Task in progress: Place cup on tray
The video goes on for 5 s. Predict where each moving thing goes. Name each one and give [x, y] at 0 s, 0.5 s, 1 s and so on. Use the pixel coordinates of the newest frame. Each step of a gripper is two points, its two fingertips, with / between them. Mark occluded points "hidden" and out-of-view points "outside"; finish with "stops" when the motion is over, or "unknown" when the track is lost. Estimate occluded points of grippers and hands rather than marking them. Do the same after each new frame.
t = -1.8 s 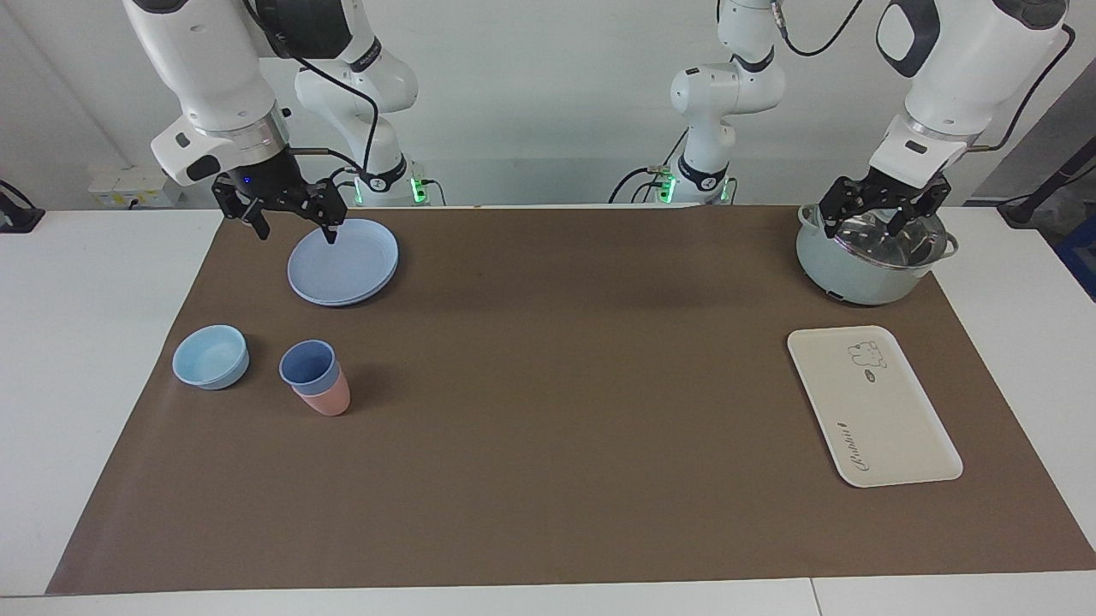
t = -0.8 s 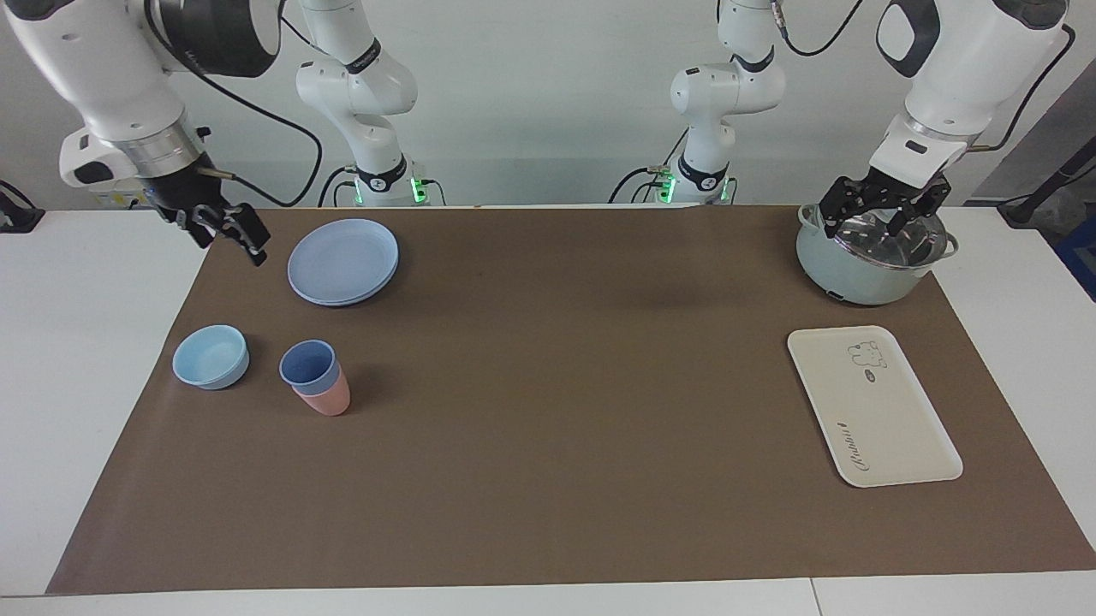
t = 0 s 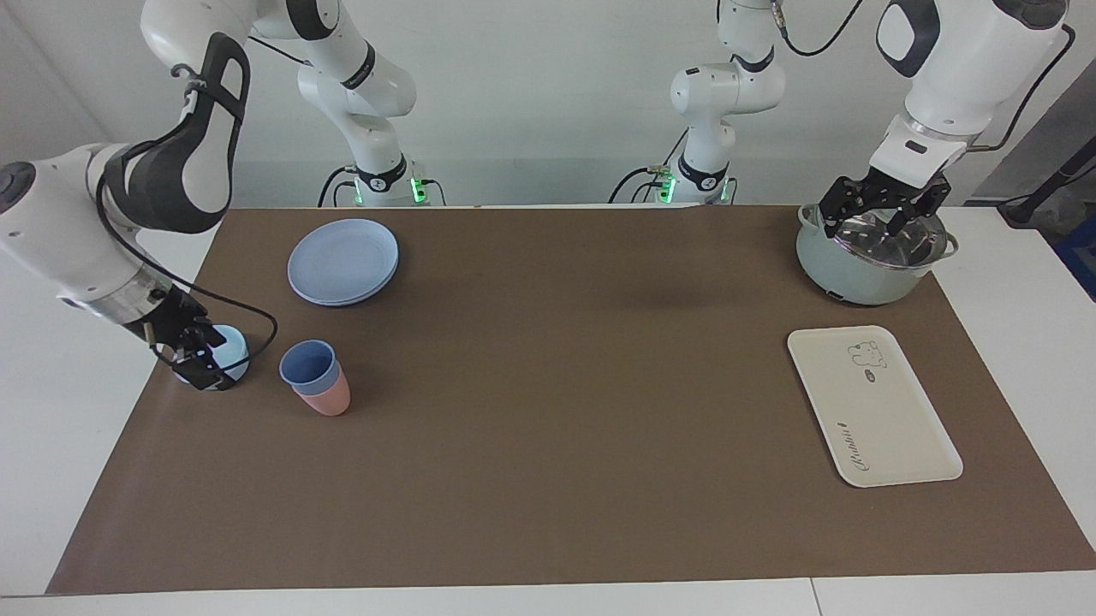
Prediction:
blue cup: [313, 373] [313, 373] [314, 372] [323, 370] [359, 363] [446, 348] [540, 329] [584, 313] stops
pink cup: [322, 387] [322, 387] [323, 387] [331, 386] [366, 380] [448, 369] [535, 354] [575, 339] stops
robot's left gripper: [832, 232]/[891, 230] [832, 232]/[891, 230] [832, 232]/[891, 230] [832, 232]/[891, 230] [832, 232]/[891, 230] [832, 232]/[891, 230] [811, 233]/[867, 235] [675, 265]/[720, 262] [612, 278]/[643, 277] [608, 305]/[632, 304] [613, 307]/[617, 307]
robot's right gripper: [226, 352]/[233, 391] [275, 398]/[272, 441] [313, 385]/[312, 427] [328, 371]/[330, 412] [358, 370]/[359, 405] [449, 355]/[455, 390] [540, 341]/[546, 375] [574, 323]/[583, 356] stops

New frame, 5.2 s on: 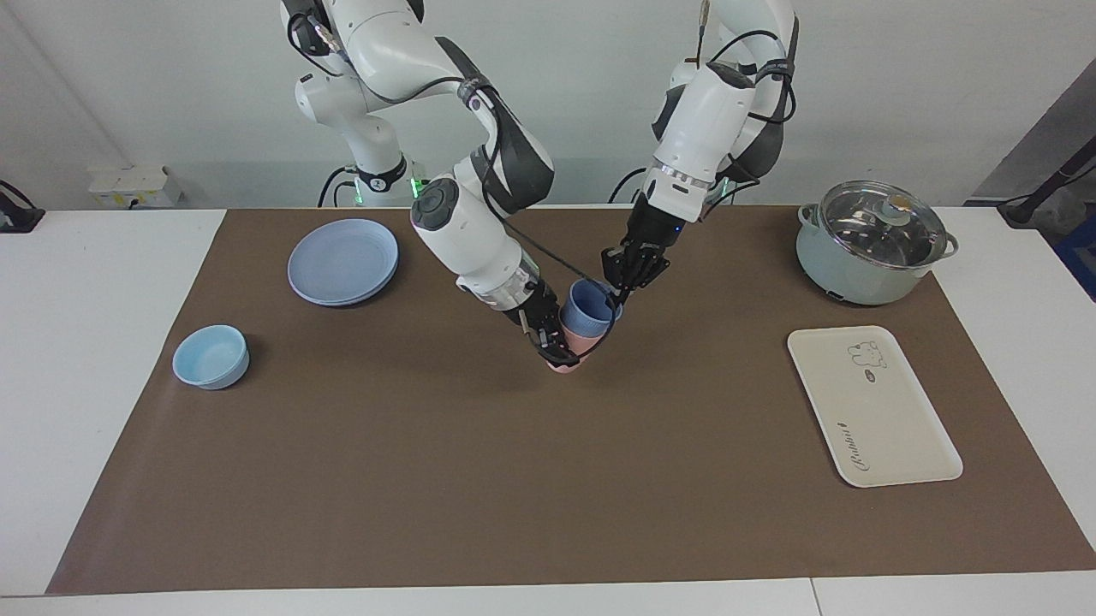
blue cup: [589, 310] [597, 299] [777, 266] [908, 321] [898, 353] [867, 374] stops
pink cup: [574, 342] [575, 342] [522, 360] [418, 387] [377, 388] [343, 384] stops
robot's left gripper: [612, 306]/[615, 306] [657, 238]/[659, 238] [823, 248]/[825, 248] [944, 317]/[946, 316] [902, 358]/[904, 358] [892, 365]/[910, 364] [907, 330]/[959, 335] [833, 255]/[890, 259] [805, 221]/[865, 224] [816, 225]/[877, 227] [814, 231]/[875, 233]
robot's right gripper: [567, 329]/[574, 362] [565, 329]/[573, 362] [524, 353]/[522, 390] [419, 376]/[407, 415] [358, 375]/[346, 412] [352, 375]/[340, 413] [335, 378]/[320, 419] [267, 360]/[279, 390] [292, 304]/[340, 315] [270, 253]/[328, 260] [264, 239]/[324, 244]

